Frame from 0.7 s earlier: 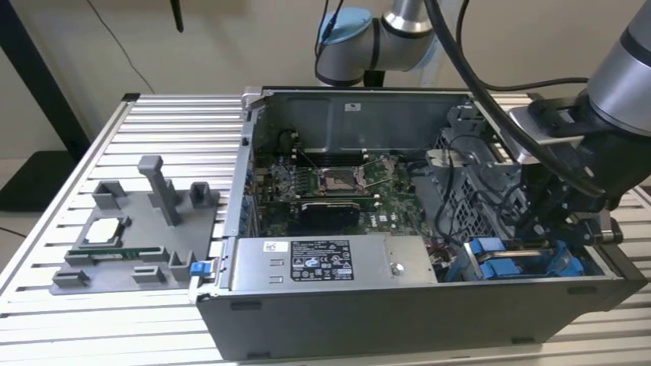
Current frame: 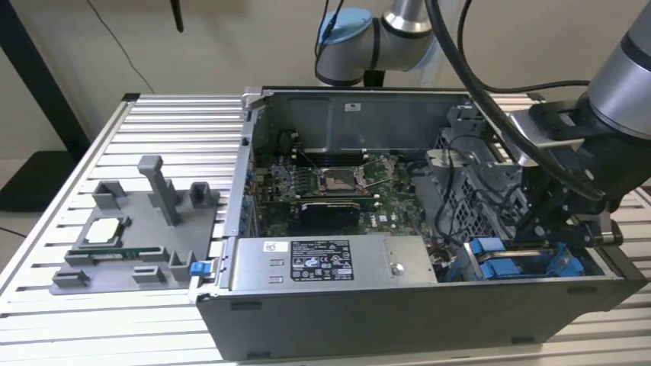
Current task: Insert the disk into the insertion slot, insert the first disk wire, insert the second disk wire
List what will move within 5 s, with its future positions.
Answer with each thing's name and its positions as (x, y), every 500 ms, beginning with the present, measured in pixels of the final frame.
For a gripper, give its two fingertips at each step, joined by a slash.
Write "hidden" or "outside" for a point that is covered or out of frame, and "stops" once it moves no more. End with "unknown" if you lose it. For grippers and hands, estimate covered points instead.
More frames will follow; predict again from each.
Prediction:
gripper: (528, 232)/(528, 232) (527, 234)/(527, 234) (516, 208)/(544, 261) (515, 198)/(549, 263) (520, 188)/(556, 254) (525, 181)/(562, 247) (528, 176)/(566, 242) (531, 172)/(570, 238) (533, 169)/(573, 235) stops

